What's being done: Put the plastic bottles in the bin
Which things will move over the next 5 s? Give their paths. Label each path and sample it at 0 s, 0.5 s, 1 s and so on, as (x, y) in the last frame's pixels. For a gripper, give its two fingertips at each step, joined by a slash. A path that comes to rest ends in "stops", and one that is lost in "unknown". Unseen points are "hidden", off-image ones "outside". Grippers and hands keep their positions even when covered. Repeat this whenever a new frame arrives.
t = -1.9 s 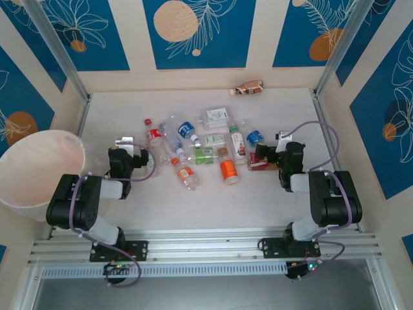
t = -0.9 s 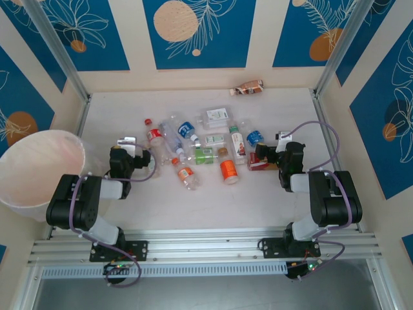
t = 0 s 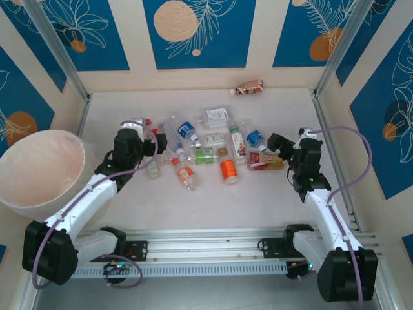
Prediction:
red and gold label bottle: (271, 161) (271, 161) (271, 161) (272, 162) (271, 158) (248, 141) (228, 135) (217, 134) (206, 132) (169, 112) (96, 96)
orange label bottle with brown cap: (228, 167) (228, 167) (228, 167) (227, 167) (225, 167) (220, 167) stops
robot's left gripper: (139, 137)/(162, 135) (152, 154)/(171, 150) (151, 148)/(170, 142) (150, 149)/(169, 143) (156, 151)/(174, 144) (176, 144)/(192, 140) (205, 143)/(219, 148) (210, 144)/(219, 148) (205, 142)/(214, 146) (167, 119)/(182, 123) (84, 101)/(106, 100)
robot's right gripper: (275, 136)/(295, 144) (272, 154)/(289, 168) (276, 147)/(285, 168) (275, 154)/(280, 172) (275, 154)/(280, 167) (251, 126)/(261, 133) (215, 121)/(226, 124) (210, 122)/(220, 125) (217, 114)/(233, 121) (241, 107)/(257, 115) (236, 108)/(252, 115)

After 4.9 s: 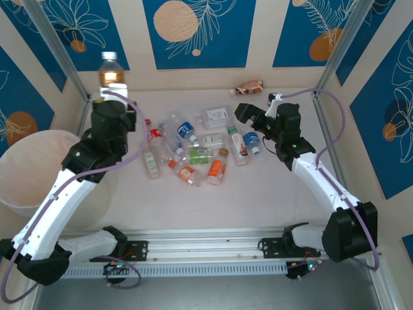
red and gold label bottle: (113, 92) (26, 110) (44, 138) (54, 147) hidden hidden hidden hidden (86, 170) hidden hidden
blue label bottle with white cap: (250, 136) (250, 136) (250, 136) (250, 136) (250, 136) (250, 136) (250, 136) (250, 136) (250, 136) (249, 136) (256, 131)
white lined bin: (53, 177) (53, 177) (54, 176) (53, 171) (59, 165) (65, 163) stops
robot's left gripper: (105, 101)/(125, 102) (30, 129)/(50, 118) (49, 173)/(63, 161) (61, 160)/(73, 148) (70, 153)/(80, 139) (77, 151)/(90, 135) (69, 151)/(88, 131) (73, 135)/(91, 119) (93, 120)/(109, 115) (128, 118)/(144, 118) (141, 117)/(156, 119)
robot's right gripper: (238, 107)/(254, 113) (234, 102)/(250, 109) (228, 101)/(244, 108) (228, 104)/(244, 112) (229, 105)/(245, 113) (232, 107)/(249, 116) (242, 121)/(262, 128) (246, 128)/(266, 134) (242, 127)/(259, 130) (240, 128)/(255, 130) (251, 124)/(263, 127)

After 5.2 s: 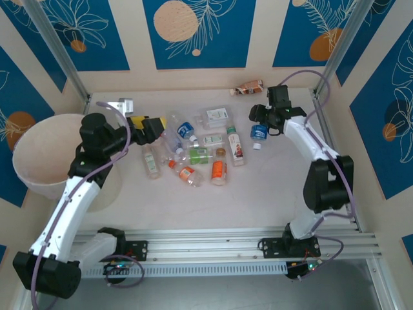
blue label bottle with white cap: (259, 129) (238, 132) (228, 133) (224, 133) (222, 133) (217, 132) (194, 127) (161, 120) (121, 122) (79, 125) (42, 132)
robot's left gripper: (150, 118)/(165, 119) (185, 125)/(203, 130) (213, 136)/(229, 144) (226, 133)/(236, 137) (223, 135)/(232, 139) (218, 134)/(228, 139) (195, 127)/(208, 130) (160, 120)/(176, 124) (122, 109)/(142, 111) (65, 116)/(88, 112) (32, 147)/(52, 138)
robot's right gripper: (254, 115)/(266, 119) (234, 120)/(243, 125) (225, 117)/(233, 122) (221, 113)/(227, 119) (218, 116)/(228, 124) (225, 111)/(236, 121) (243, 106)/(255, 118) (238, 109)/(252, 121) (234, 108)/(247, 120) (231, 105)/(244, 117) (229, 97)/(241, 109)

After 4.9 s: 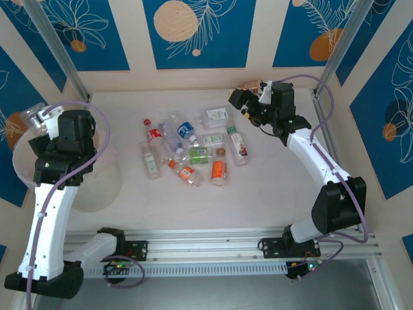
blue label bottle with white cap: (45, 128) (30, 150) hidden hidden hidden hidden hidden hidden hidden hidden hidden
white label bottle with green cap: (237, 146) (237, 146) (237, 146) (237, 146) (237, 146) (237, 146) (238, 144) (240, 141) (240, 141) (240, 140) (239, 137)
robot's left gripper: (38, 139)/(59, 131) (28, 166)/(46, 156) (25, 170)/(48, 156) (33, 165)/(60, 148) (57, 141)/(80, 123) (111, 117)/(128, 109) (134, 115)/(151, 110) (139, 114)/(157, 110) (150, 107)/(167, 107) (148, 109)/(166, 110) (148, 109)/(167, 111)
robot's right gripper: (229, 99)/(242, 110) (227, 96)/(240, 108) (227, 96)/(240, 108) (227, 99)/(241, 111) (231, 114)/(248, 125) (230, 141)/(251, 144) (233, 156)/(255, 158) (240, 163)/(256, 165) (240, 157)/(256, 158) (243, 151)/(265, 149) (241, 153)/(259, 147)

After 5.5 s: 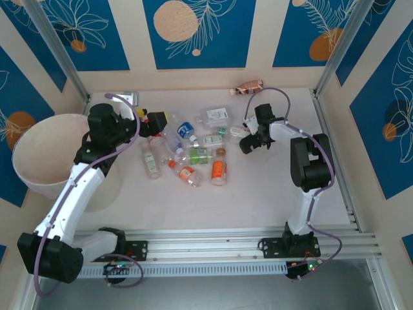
white label bottle with green cap: (238, 133) (234, 130) (233, 129) (232, 129) (232, 129) (230, 122) (205, 123) (197, 123) (200, 125) (168, 112) (124, 98)
orange label bottle with brown cap: (219, 167) (220, 168) (220, 168) (220, 168) (220, 168) (218, 181) (215, 184) stops
small clear bottle with white label: (210, 140) (210, 141) (210, 141) (210, 141) (210, 141) (213, 150) stops
robot's left gripper: (148, 111)/(166, 114) (148, 112)/(166, 115) (147, 113)/(166, 115) (146, 119)/(166, 121) (145, 120)/(165, 123) (164, 125)/(182, 130) (187, 120)/(203, 129) (198, 117)/(210, 126) (199, 118)/(208, 124) (166, 108)/(178, 113) (122, 92)/(138, 94)
robot's right gripper: (246, 148)/(263, 138) (241, 146)/(253, 136) (243, 123)/(263, 124) (241, 115)/(252, 132) (241, 122)/(250, 137) (245, 108)/(254, 117) (204, 104)/(215, 106) (195, 106)/(206, 108) (199, 106)/(216, 112) (228, 100)/(247, 106) (227, 105)/(247, 109)

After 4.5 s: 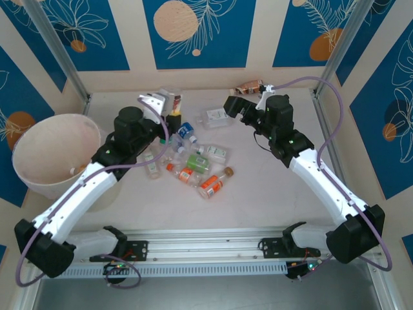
white label bottle with green cap: (168, 112) (124, 98) (97, 110) (70, 123) hidden hidden hidden hidden hidden hidden hidden
robot's left gripper: (167, 108)/(179, 113) (123, 92)/(140, 94) (57, 109)/(73, 103) (56, 125)/(69, 116) (67, 138)/(78, 129) (74, 137)/(89, 126) (73, 134)/(92, 120) (96, 114)/(119, 104) (170, 129)/(194, 136) (159, 143)/(184, 147) (157, 144)/(181, 146)
robot's right gripper: (228, 100)/(247, 106) (227, 105)/(247, 109) (228, 106)/(248, 111) (228, 108)/(247, 112) (224, 111)/(243, 116) (223, 110)/(242, 115) (222, 111)/(241, 116) (232, 134)/(251, 143) (242, 148)/(259, 161) (221, 173)/(238, 187) (216, 176)/(230, 189)

